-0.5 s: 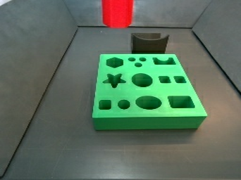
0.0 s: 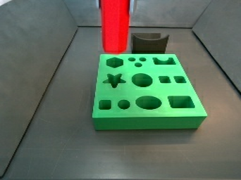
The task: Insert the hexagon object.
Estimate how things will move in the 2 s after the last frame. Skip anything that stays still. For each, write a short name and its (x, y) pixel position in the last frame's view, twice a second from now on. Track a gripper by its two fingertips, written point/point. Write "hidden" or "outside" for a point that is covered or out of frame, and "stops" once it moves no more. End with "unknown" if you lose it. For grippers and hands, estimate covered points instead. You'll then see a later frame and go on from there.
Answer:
red hexagonal peg: (115, 23) (114, 38) (114, 44) (113, 50) (114, 60)
robot gripper: (99, 8)/(132, 15) (103, 27)/(127, 35) (105, 33)/(125, 41) (104, 41)/(124, 50) (105, 53)/(124, 60)

